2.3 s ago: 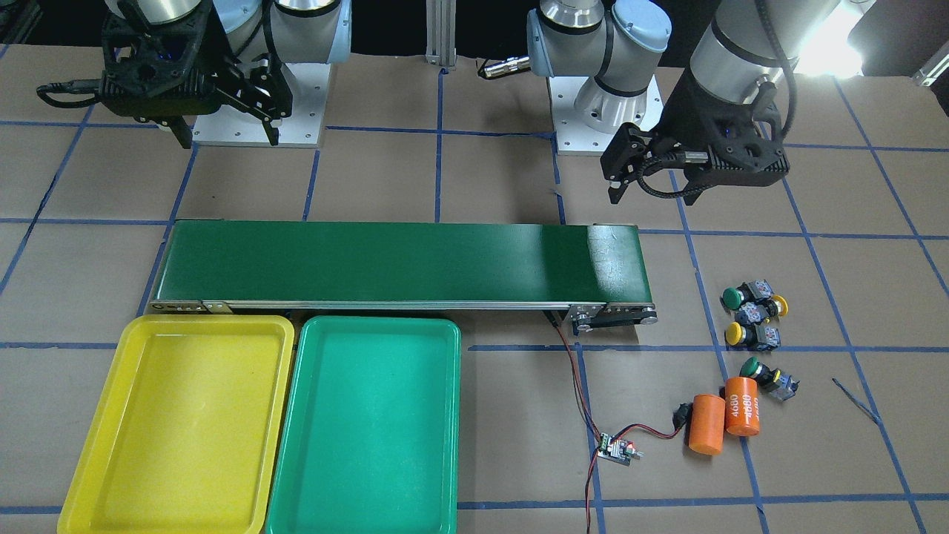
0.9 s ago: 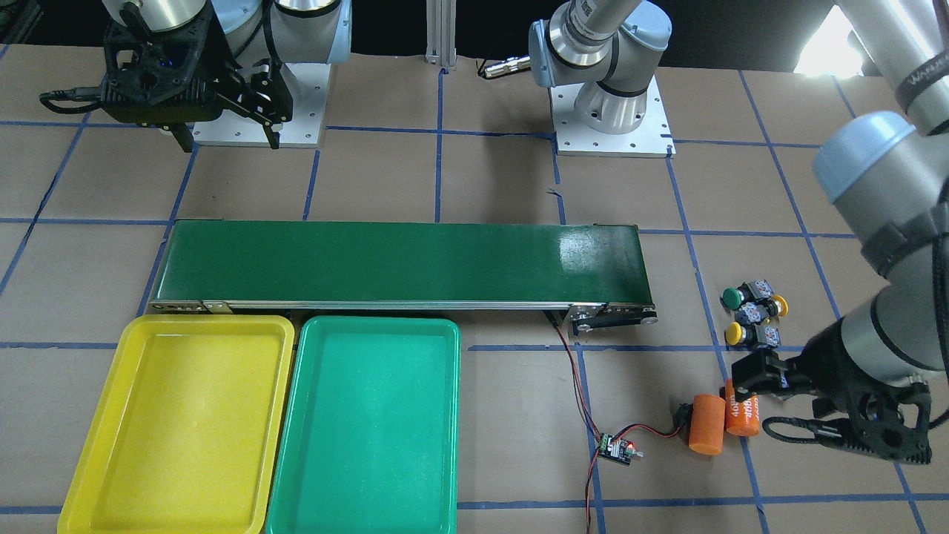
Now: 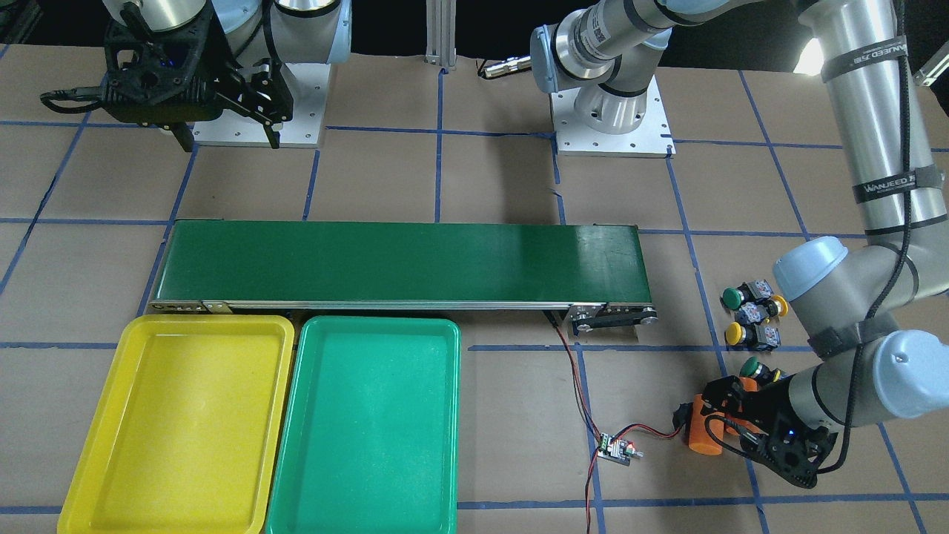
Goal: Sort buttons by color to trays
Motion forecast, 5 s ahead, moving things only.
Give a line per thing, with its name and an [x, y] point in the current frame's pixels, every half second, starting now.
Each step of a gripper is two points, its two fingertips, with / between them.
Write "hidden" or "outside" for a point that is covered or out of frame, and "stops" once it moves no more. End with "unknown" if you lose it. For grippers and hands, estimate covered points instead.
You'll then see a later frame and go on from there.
plain orange cylinder: [707, 424] [711, 425] [714, 427] [701, 397] [665, 327] [635, 283] [613, 274] [593, 265] [581, 261] [570, 260] [559, 260]
orange cylinder marked 4680: [741, 406] hidden hidden hidden hidden [883, 456] [886, 456] [887, 457] [880, 455] stops
robot's left gripper: [754, 446]/[704, 412] [736, 439]/[691, 406] [719, 431]/[694, 413] [740, 413]/[711, 396] [689, 332]/[662, 313] [641, 271]/[622, 247] [615, 270]/[604, 245] [601, 277]/[588, 252] [627, 285]/[596, 242] [726, 326]/[674, 287] [861, 409]/[797, 379]
robot's right gripper: [274, 144]/[196, 147] [274, 142]/[195, 145] [274, 142]/[196, 144] [275, 142]/[197, 145] [276, 142]/[198, 145] [277, 142]/[200, 145] [281, 144]/[205, 148] [282, 143]/[206, 147] [279, 134]/[202, 137] [274, 131]/[197, 134] [284, 126]/[208, 132]

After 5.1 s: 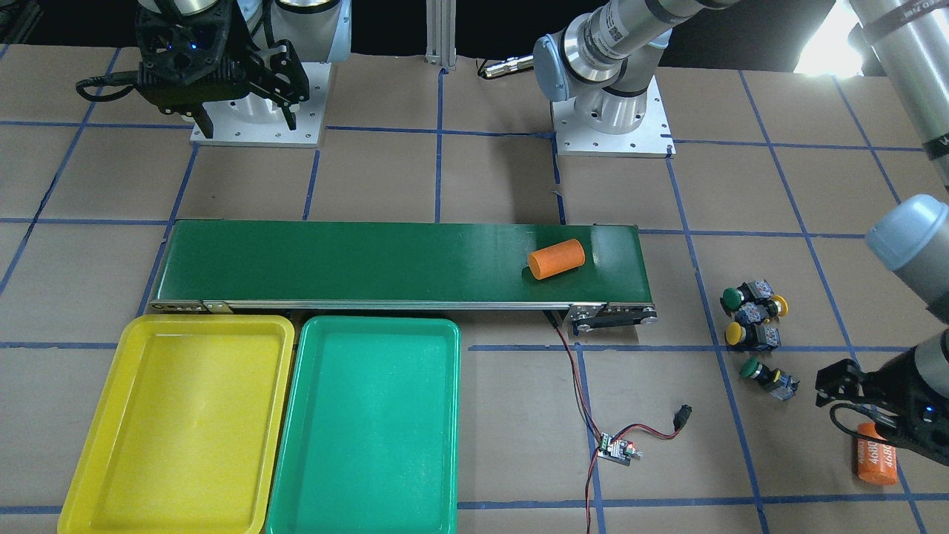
plain orange cylinder: [556, 260] [546, 260] [535, 260] [525, 260] [516, 260] [509, 260] [494, 260] [483, 260] [473, 260] [462, 260] [450, 260]
orange cylinder marked 4680: [876, 454] [876, 454] [876, 454] [859, 447] [842, 441] [770, 400] [638, 290] [605, 272] [575, 267] [562, 261] [550, 255]
robot's left gripper: [884, 428]/[819, 400] [941, 484]/[875, 459] [904, 482]/[849, 460] [901, 478]/[868, 464] [862, 460]/[829, 440] [704, 360]/[682, 334] [635, 298]/[623, 272] [591, 288]/[582, 264] [585, 287]/[566, 247] [683, 319]/[640, 277] [809, 400]/[757, 361]
robot's right gripper: [289, 127]/[214, 133] [314, 124]/[242, 136] [334, 117]/[264, 134] [317, 123]/[245, 135] [295, 116]/[221, 118] [263, 124]/[189, 121] [262, 126]/[189, 123] [273, 126]/[201, 125] [284, 125]/[214, 126] stops

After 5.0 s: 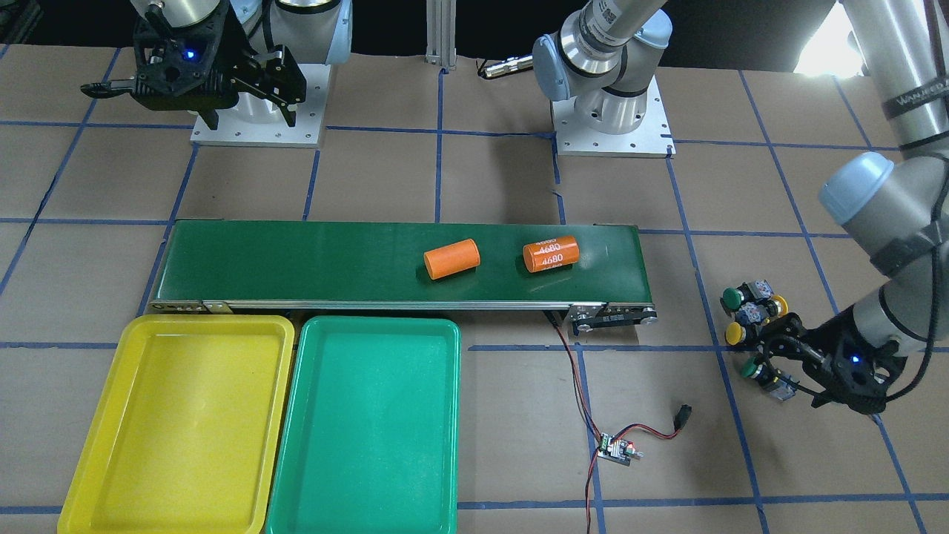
plain orange cylinder: [451, 260] [440, 260] [430, 260] [419, 259] [408, 259] [397, 258] [386, 258] [374, 258] [363, 258] [351, 258] [339, 258]
orange cylinder marked 4680: [550, 255] [540, 255] [529, 255] [519, 256] [509, 256] [499, 257] [488, 257] [477, 257] [466, 257] [455, 257] [443, 257]
robot's left gripper: [808, 398]/[755, 360] [811, 424]/[762, 391] [795, 405]/[749, 376] [800, 389]/[753, 365] [808, 391]/[759, 367] [793, 393]/[746, 368] [781, 390]/[736, 366] [777, 390]/[735, 367] [764, 372]/[723, 355] [678, 306]/[636, 303] [609, 266]/[567, 267]
robot's right gripper: [290, 123]/[220, 125] [287, 130]/[216, 133] [282, 152]/[207, 158] [280, 161]/[205, 168] stops

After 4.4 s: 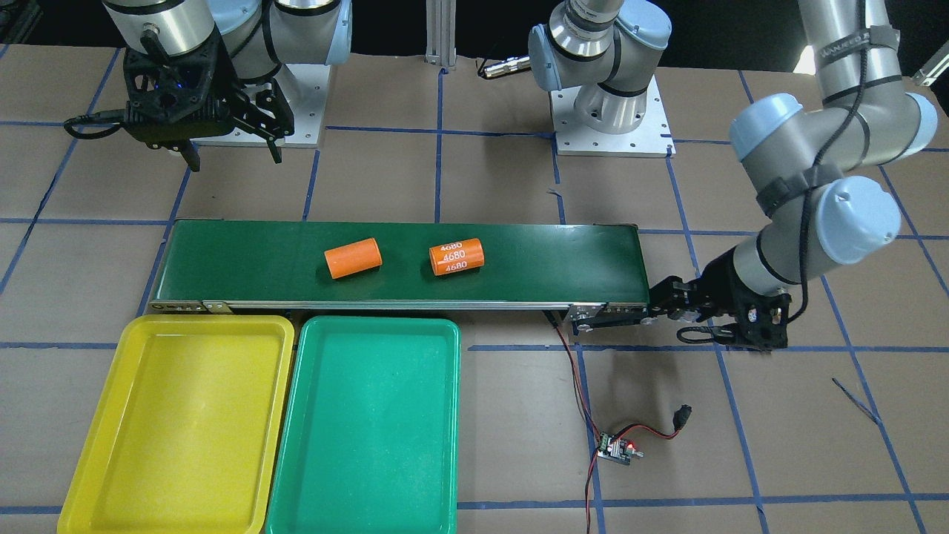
plain orange cylinder: [353, 258] [341, 258] [328, 258] [319, 258] [310, 258] [293, 258] [282, 258] [270, 258] [258, 258] [246, 258] [235, 258]
orange cylinder marked 4680: [457, 257] [445, 257] [433, 257] [424, 257] [415, 257] [398, 257] [387, 257] [376, 257] [363, 257] [352, 256] [341, 255]
green push button: hidden hidden [581, 277] [574, 277] [563, 277] [548, 277] [537, 277] [525, 277] [513, 277] [502, 277] [491, 276]
yellow push button: hidden hidden [753, 335] [753, 335] [753, 335] [753, 335] [753, 335] [750, 334] [744, 330] [707, 314] [670, 297]
robot's left gripper: [692, 317]/[651, 312] [615, 265]/[574, 265] [608, 275]/[560, 275] [677, 290]/[624, 292] [792, 339]/[738, 334] [806, 350]/[761, 342] [788, 354]/[748, 344] [773, 352]/[735, 342] [760, 340]/[719, 329] [767, 342]/[729, 333] [737, 319]/[694, 311]

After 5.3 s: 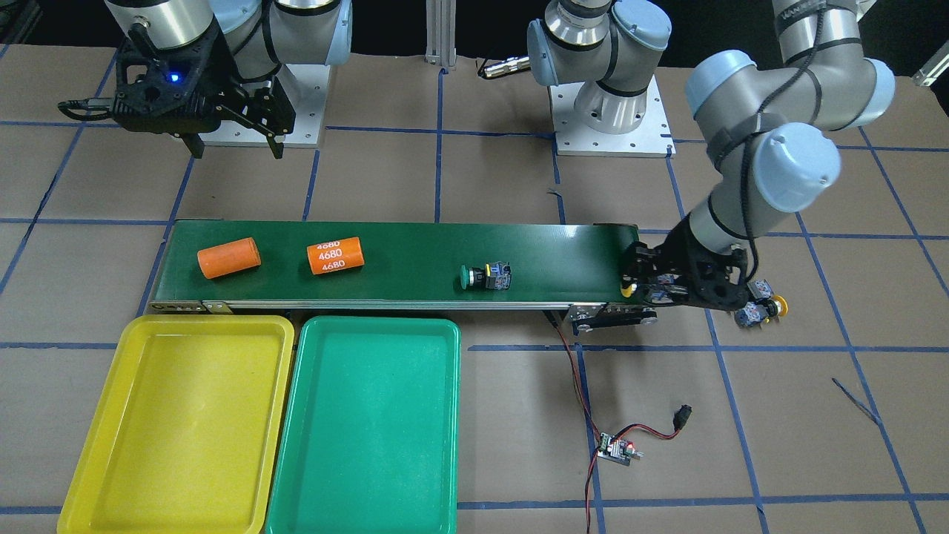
plain orange cylinder: [228, 258] [217, 258] [205, 257] [194, 257] [184, 257] [173, 257] [152, 271] [129, 288] [105, 304] [99, 305] [98, 303]
orange cylinder marked 4680: [335, 255] [324, 255] [312, 255] [301, 255] [291, 255] [280, 255] [270, 255] [260, 255] [250, 255] [239, 255] [228, 255]
green push button: [485, 276] [474, 276] [463, 276] [452, 276] [442, 276] [431, 276] [422, 276] [412, 276] [403, 276] [392, 276] [380, 276]
yellow push button: [649, 288] [620, 283] [590, 277] [563, 273] [554, 273] [544, 273] [534, 273] [525, 273] [516, 273] [505, 273] [495, 273]
robot's left gripper: [668, 291]/[625, 285] [601, 267]/[560, 263] [644, 282]/[592, 281] [761, 302]/[714, 308] [811, 309]/[766, 320] [806, 315]/[761, 318] [796, 312]/[758, 315] [785, 311]/[752, 319] [779, 314]/[747, 322] [771, 315]/[737, 322] [798, 309]/[759, 313]
robot's right gripper: [278, 154]/[205, 153] [277, 153]/[204, 153] [275, 154]/[203, 154] [277, 153]/[205, 154] [274, 145]/[203, 151] [283, 152]/[219, 172] [300, 179]/[252, 214] [305, 188]/[276, 235] [294, 204]/[277, 250] [293, 206]/[278, 251] [299, 205]/[285, 250]

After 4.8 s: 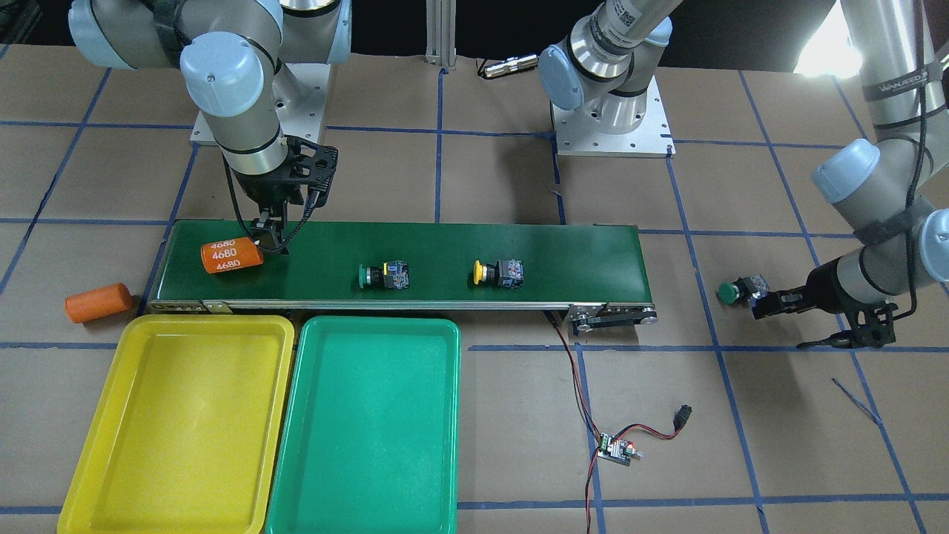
orange cylinder marked 4680: [231, 255] [220, 254] [208, 254] [197, 254] [187, 254] [179, 254] [157, 261] [123, 273] [110, 276] stops
green push button: [384, 276] [372, 276] [361, 276] [350, 275] [339, 274] [332, 274] [321, 274] [307, 274] [306, 292] [314, 321] [323, 350]
yellow push button: [498, 273] [487, 273] [476, 273] [466, 273] [455, 273] [449, 273] [437, 273] [422, 273] [409, 273] [398, 273] [387, 273]
yellow push button: [774, 306] [697, 290] [619, 274] [589, 275] [578, 282] [571, 282] [559, 281] [544, 281] [532, 280] [521, 280] [510, 280]
robot's left gripper: [789, 309]/[752, 314] [761, 309]/[715, 306] [644, 289]/[600, 280] [608, 292]/[564, 281] [662, 289]/[608, 281] [777, 301]/[731, 306] [778, 294]/[741, 302] [773, 298]/[740, 304] [759, 293]/[728, 300] [751, 289]/[721, 298] [749, 286]/[719, 293]
robot's right gripper: [298, 204]/[284, 249] [299, 219]/[285, 264] [296, 236]/[284, 280] [295, 243]/[283, 287] [296, 244]/[283, 288] [295, 244]/[282, 288] [296, 244]/[283, 288] [296, 245]/[284, 287] [294, 260]/[290, 279] [290, 277]/[287, 292] [304, 324]/[301, 342]

